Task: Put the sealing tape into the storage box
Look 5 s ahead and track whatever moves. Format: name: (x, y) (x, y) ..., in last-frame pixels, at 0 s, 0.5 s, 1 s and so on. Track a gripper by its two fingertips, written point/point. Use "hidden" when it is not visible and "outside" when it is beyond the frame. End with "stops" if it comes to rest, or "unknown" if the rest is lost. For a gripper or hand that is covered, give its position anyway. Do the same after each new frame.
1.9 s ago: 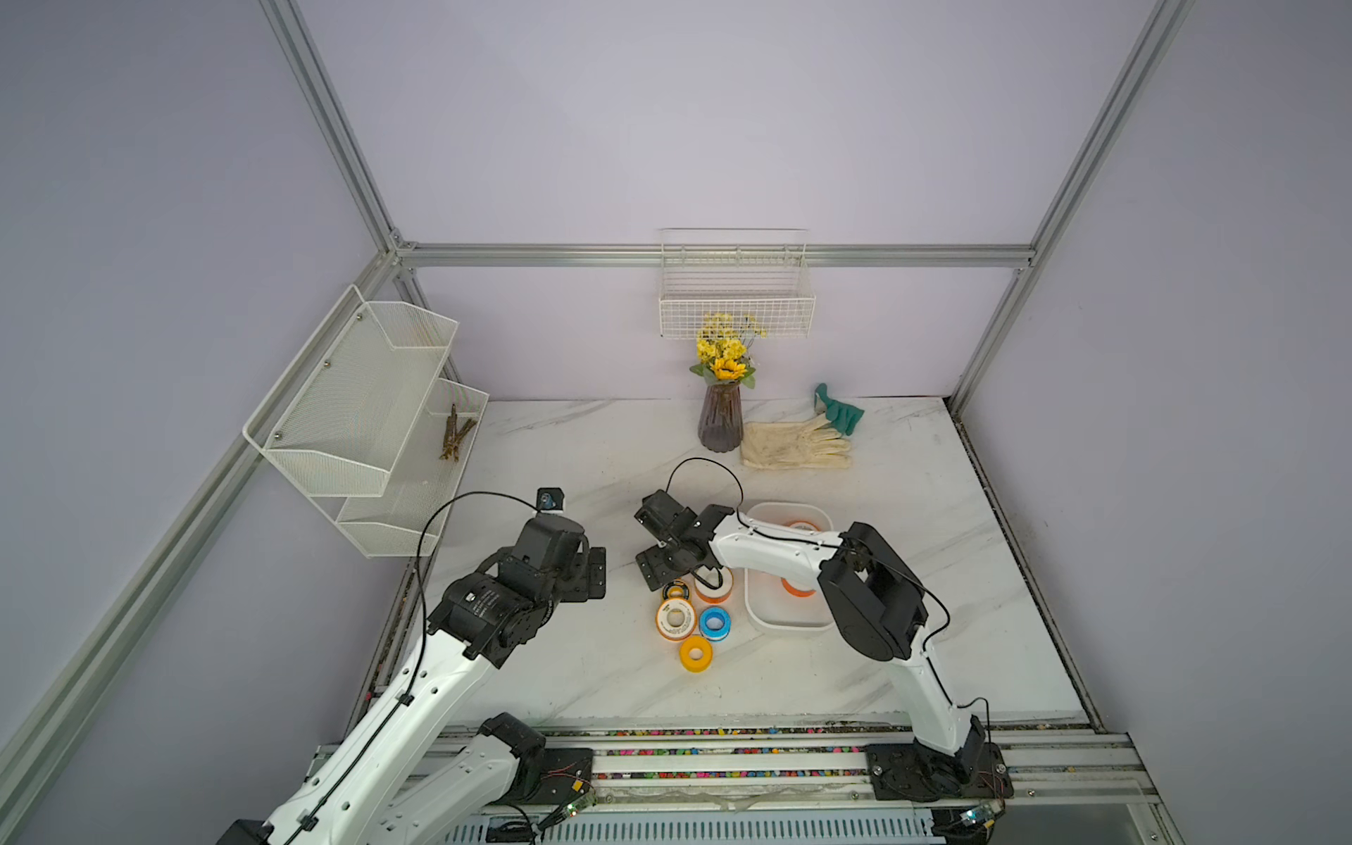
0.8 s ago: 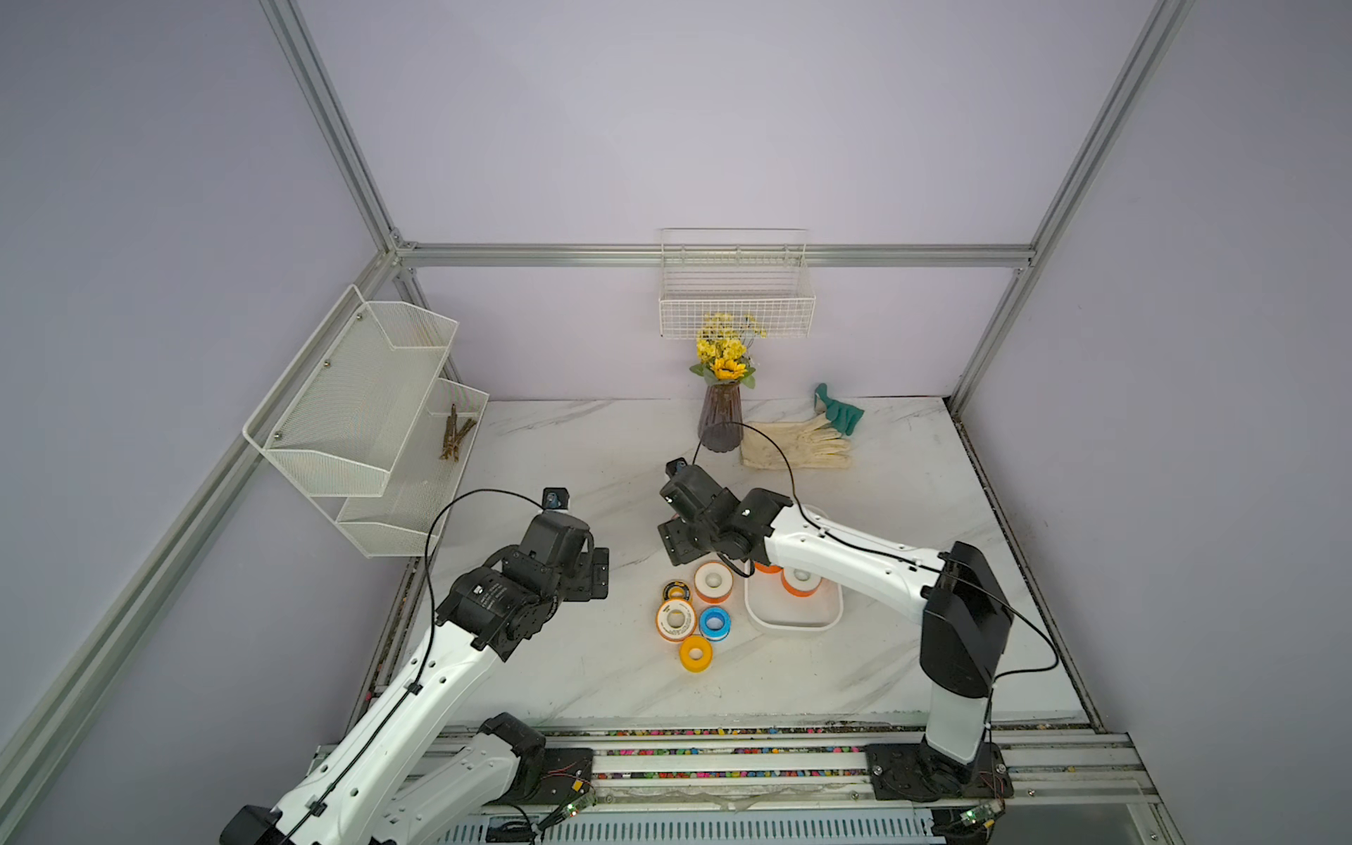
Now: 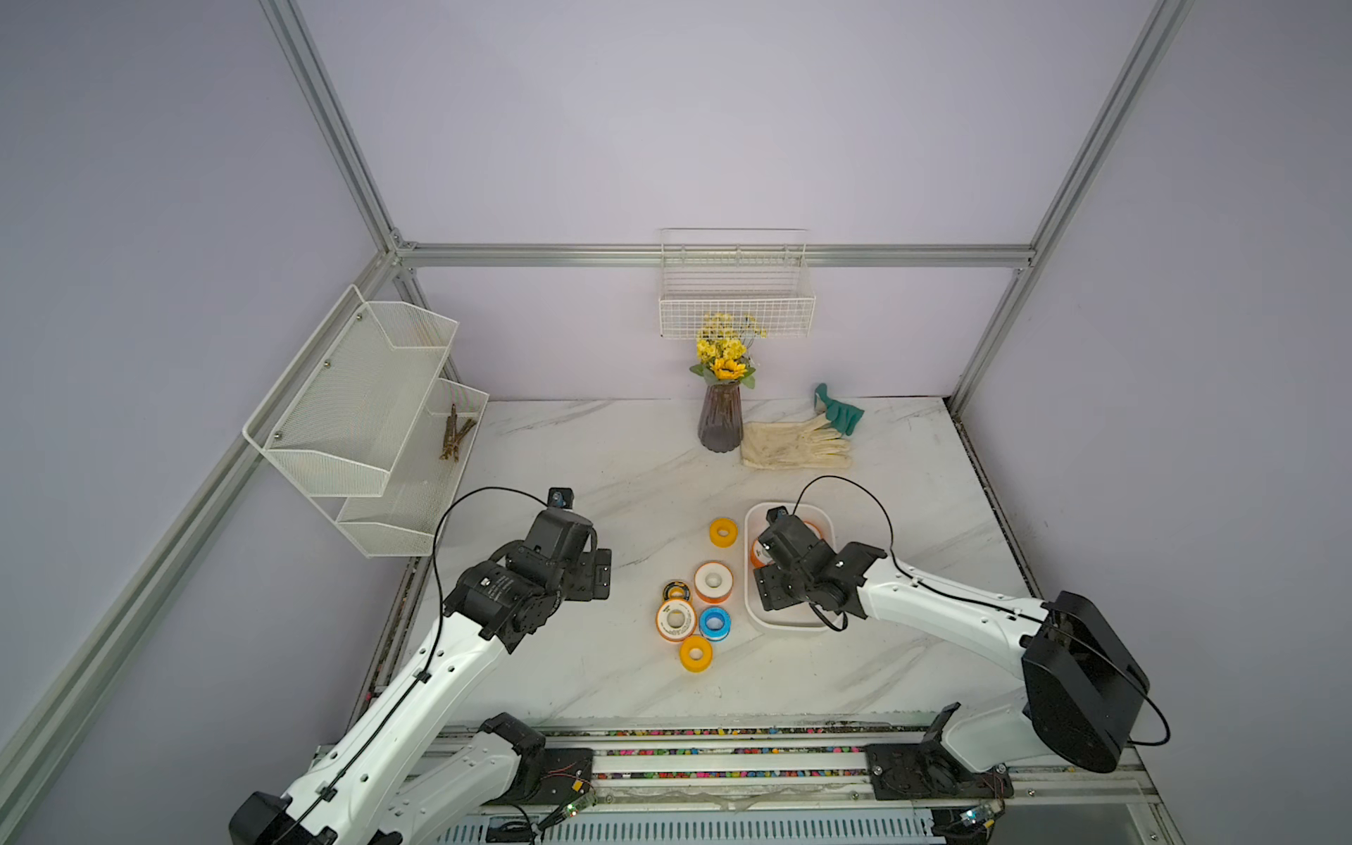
robot's left gripper: (538, 560)/(600, 563) (541, 562)/(602, 565) (544, 563)/(604, 566) (544, 563)/(604, 566) (545, 563)/(604, 566) (548, 563)/(607, 567) (548, 563)/(608, 567) (600, 567)/(655, 571) (649, 591)/(701, 604) (648, 604)/(700, 617) (652, 614)/(691, 623)
robot's right gripper: (761, 584)/(799, 574) (756, 591)/(793, 581) (753, 591)/(794, 580) (773, 586)/(792, 582) (796, 595)/(803, 594) (790, 603)/(796, 602) (785, 585)/(799, 584) (795, 579)/(835, 578) (801, 572)/(845, 573) stops

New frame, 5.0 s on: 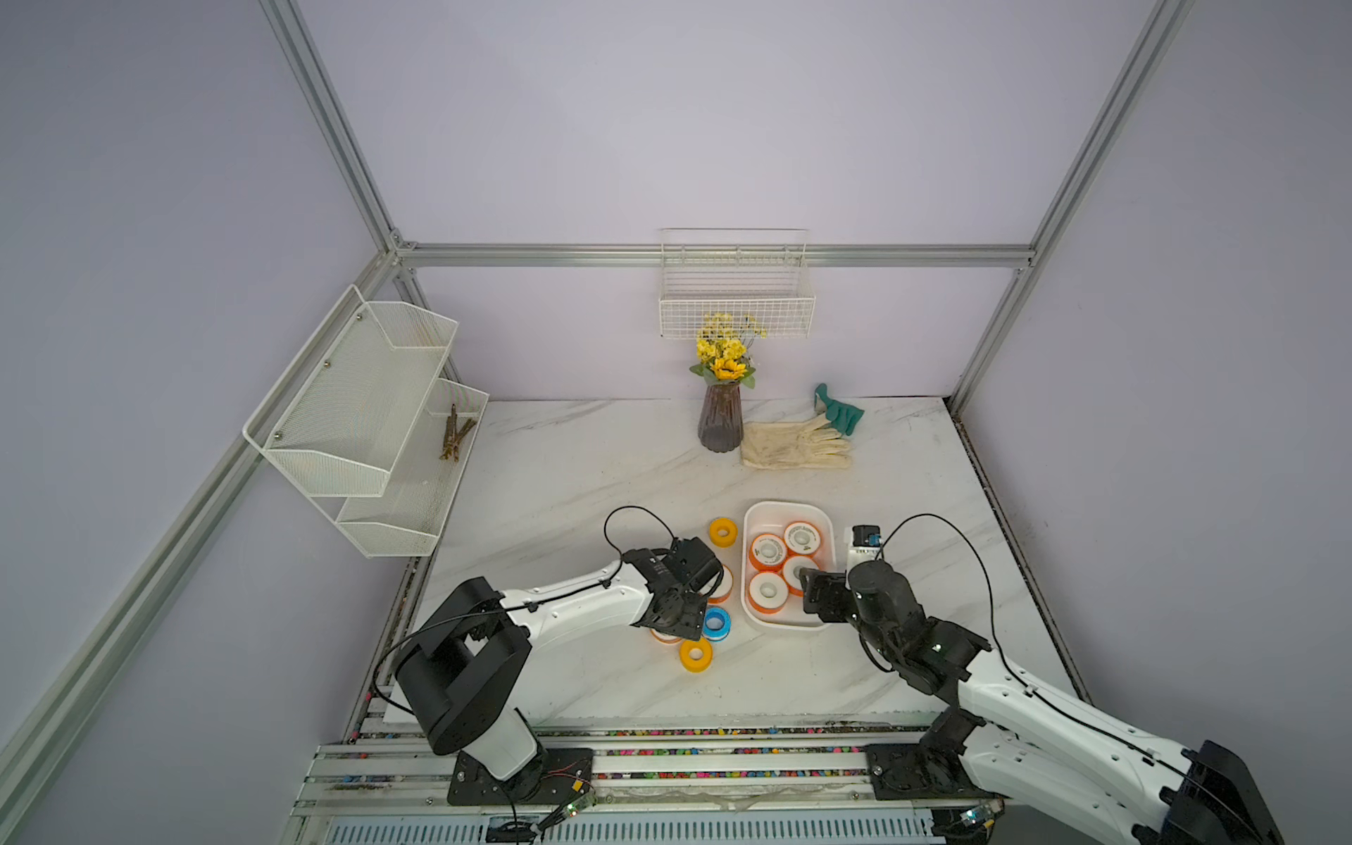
orange and white tape roll: (670, 621) (670, 621) (670, 619) (666, 614) (694, 581) (746, 559) (798, 537) (798, 538) (798, 539) (780, 534) (774, 542)
robot's left gripper: (651, 614)/(691, 623) (650, 613)/(693, 623) (655, 613)/(691, 621) (655, 609)/(689, 617) (694, 556)/(728, 565) (769, 524)/(801, 535) (792, 523)/(822, 534) (789, 523)/(821, 535) (786, 521)/(826, 535) (784, 524)/(802, 531) (785, 532)/(786, 532)
robot's right gripper: (802, 572)/(846, 574) (801, 573)/(846, 574) (801, 573)/(845, 574) (802, 573)/(846, 574) (825, 561)/(867, 570) (848, 566)/(886, 582) stops

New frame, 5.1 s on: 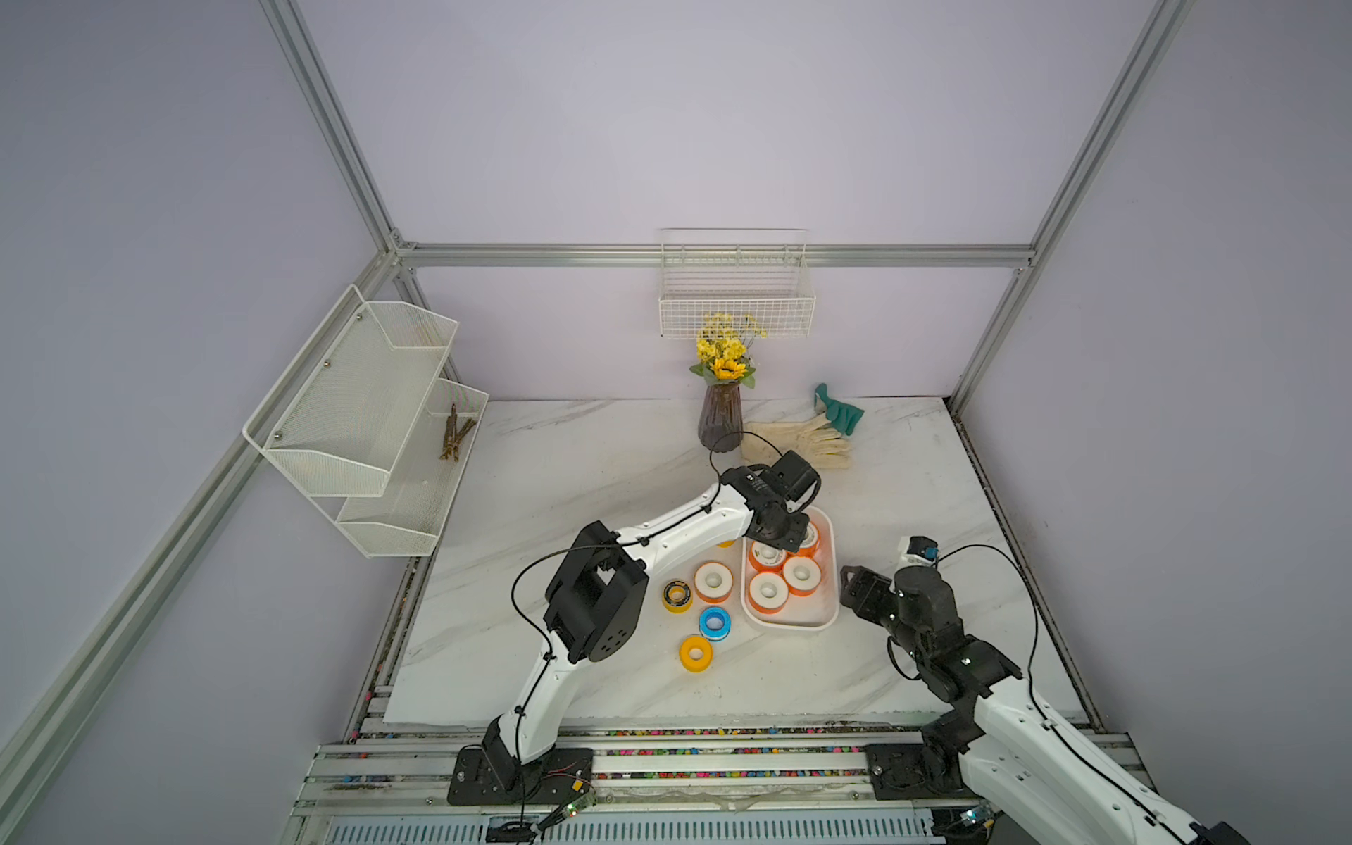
robot's left gripper: (785, 536)/(786, 536) (785, 546)/(786, 546) (791, 543)/(792, 543) (786, 547)/(787, 548) (791, 544)/(791, 544) (786, 547)/(789, 548) (764, 532)/(781, 538) (647, 540)/(695, 555) (557, 567)/(619, 575) stops
robot's right gripper: (844, 570)/(882, 586) (843, 570)/(881, 586) (843, 571)/(880, 587) (842, 570)/(879, 586) (842, 571)/(879, 587) (842, 571)/(879, 587) (841, 571)/(879, 587) (792, 542)/(830, 544) (689, 538)/(727, 520) (679, 571)/(711, 545) (693, 591)/(723, 560)

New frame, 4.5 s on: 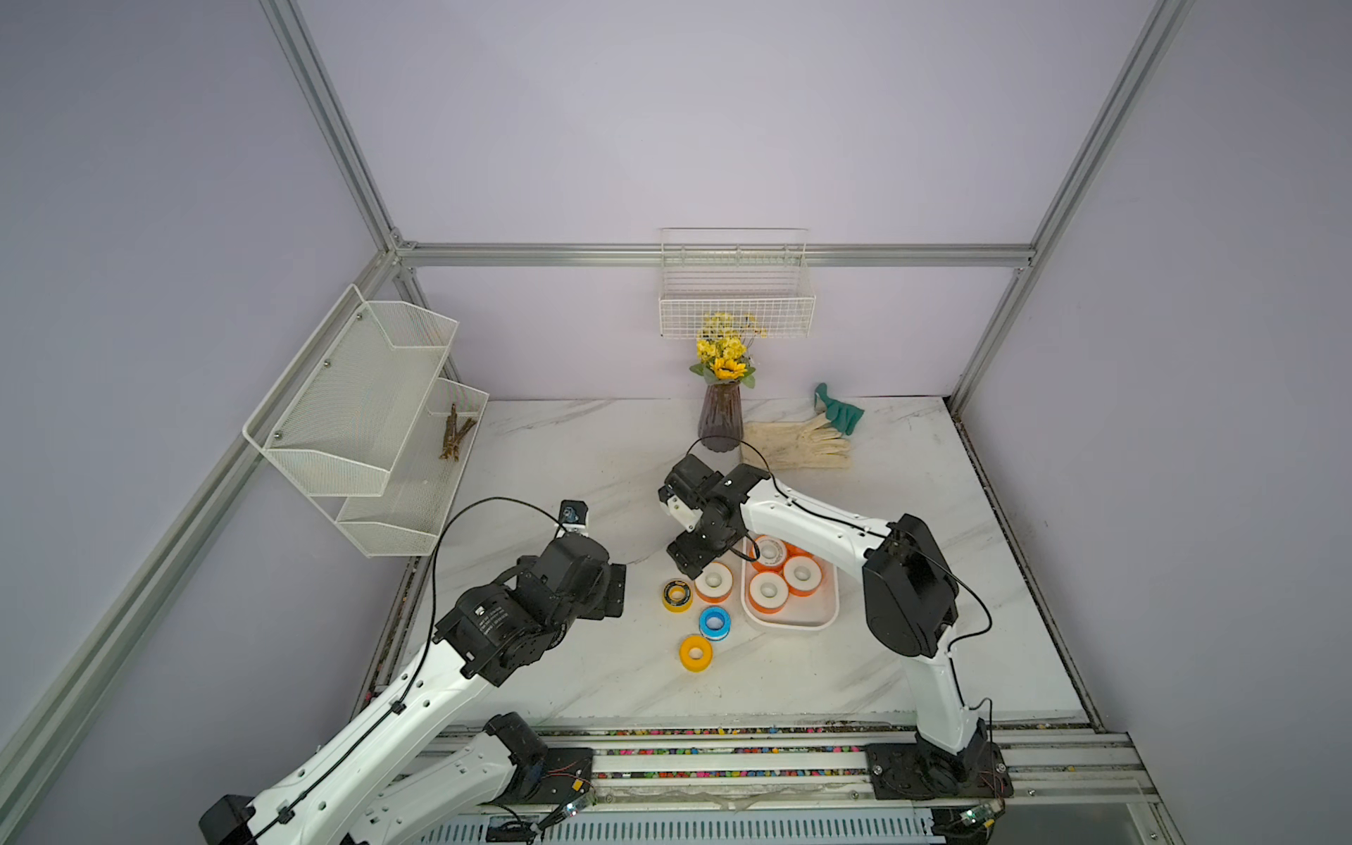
orange and white tape roll: (712, 581) (714, 582) (716, 583) (716, 583) (714, 583) (714, 580) (717, 564) (741, 556) (765, 548) stops
robot's right gripper: (679, 571)/(711, 545) (693, 591)/(723, 560) (696, 594)/(724, 564) (697, 594)/(723, 566) (696, 596)/(723, 566) (697, 596)/(722, 569) (694, 564)/(723, 536) (748, 550)/(773, 519) (770, 547)/(782, 509) (762, 551)/(765, 514) (760, 558)/(763, 523)

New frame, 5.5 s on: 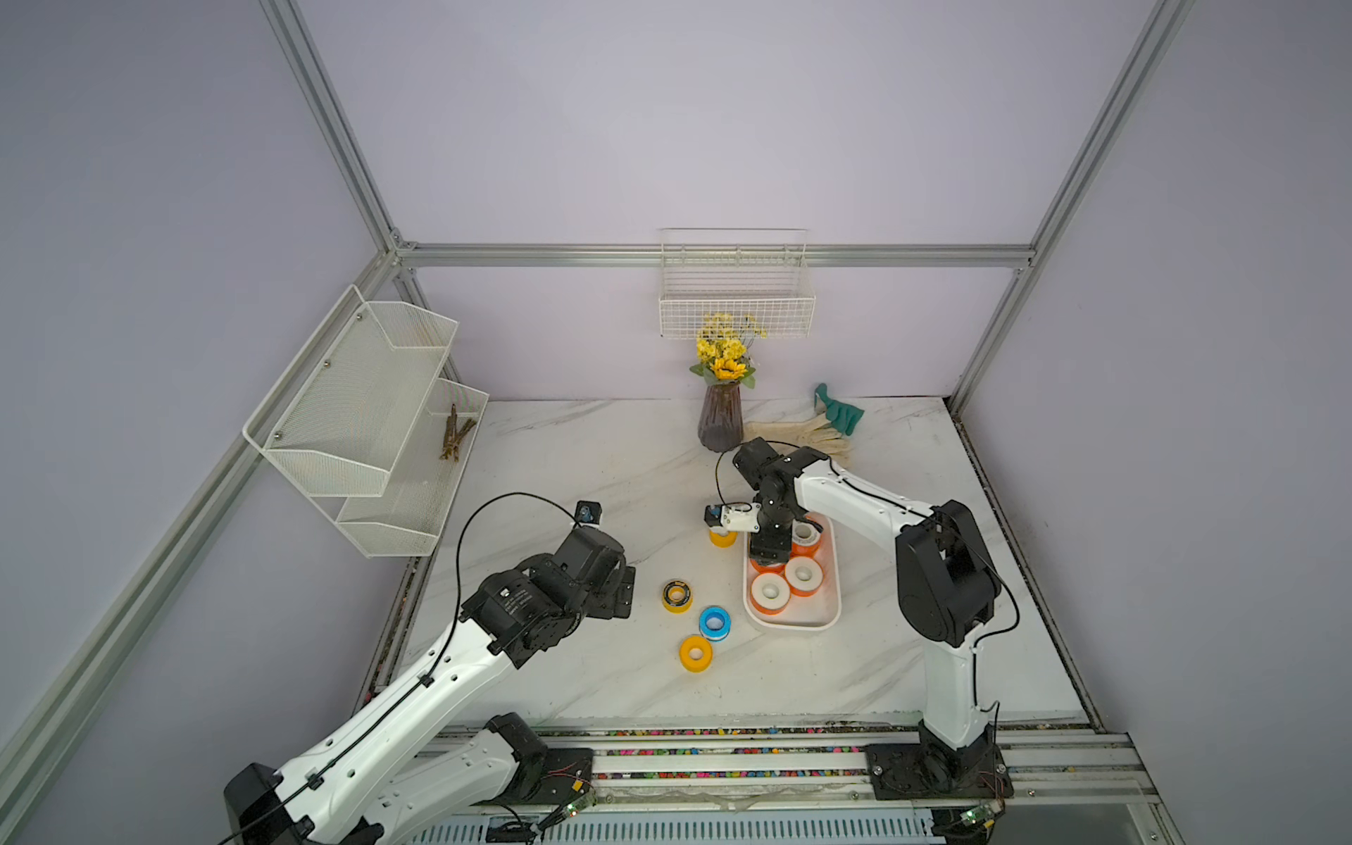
robot's left gripper: (562, 571)/(623, 579) (562, 571)/(623, 579) (562, 571)/(623, 579) (562, 571)/(623, 579) (562, 571)/(623, 579) (562, 571)/(623, 579) (562, 571)/(623, 579) (563, 571)/(623, 579) (602, 580)/(658, 587) (646, 595)/(694, 603) (661, 593)/(696, 598)
robot's right gripper: (761, 563)/(763, 528) (761, 563)/(764, 528) (763, 562)/(766, 527) (762, 564)/(766, 526) (763, 564)/(767, 527) (765, 566)/(769, 529) (764, 564)/(770, 524) (750, 520)/(770, 478) (793, 522)/(834, 508) (823, 544)/(860, 542) (823, 555)/(859, 553)

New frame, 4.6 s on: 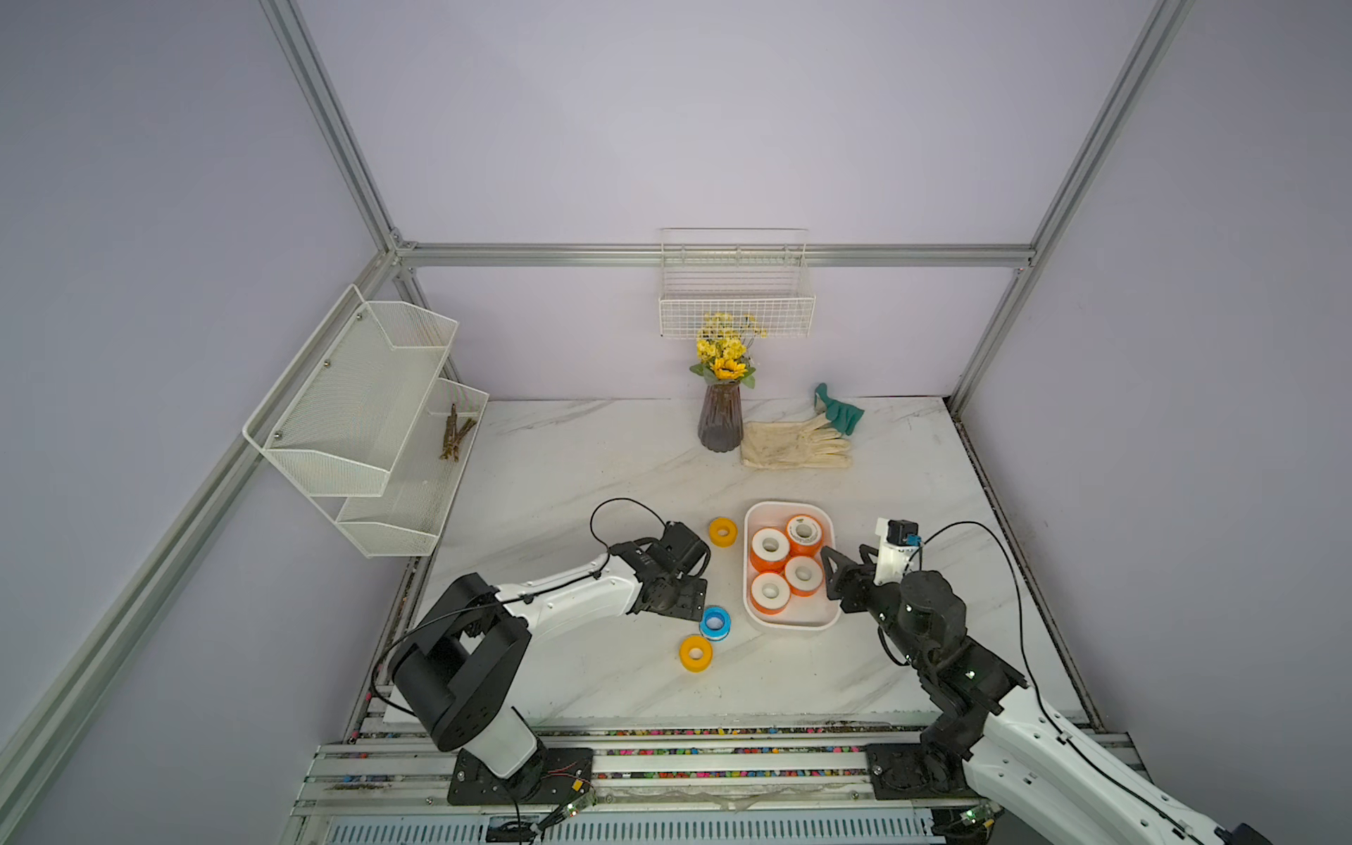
robot's left gripper: (649, 595)/(695, 603) (663, 593)/(695, 598) (666, 595)/(691, 599) (702, 565)/(728, 571) (788, 565)/(812, 577) (798, 566)/(821, 579) (797, 563)/(822, 578) (792, 562)/(825, 581) (795, 565)/(827, 584) (794, 554)/(827, 572) (724, 537)/(759, 552)
robot's right gripper: (823, 550)/(859, 549) (823, 555)/(859, 553) (823, 555)/(859, 554) (832, 552)/(869, 554) (847, 553)/(885, 561) (850, 554)/(888, 563) (850, 555)/(888, 564) (850, 555)/(888, 564) (850, 555)/(888, 564) (849, 554)/(888, 563) (829, 557)/(869, 560)

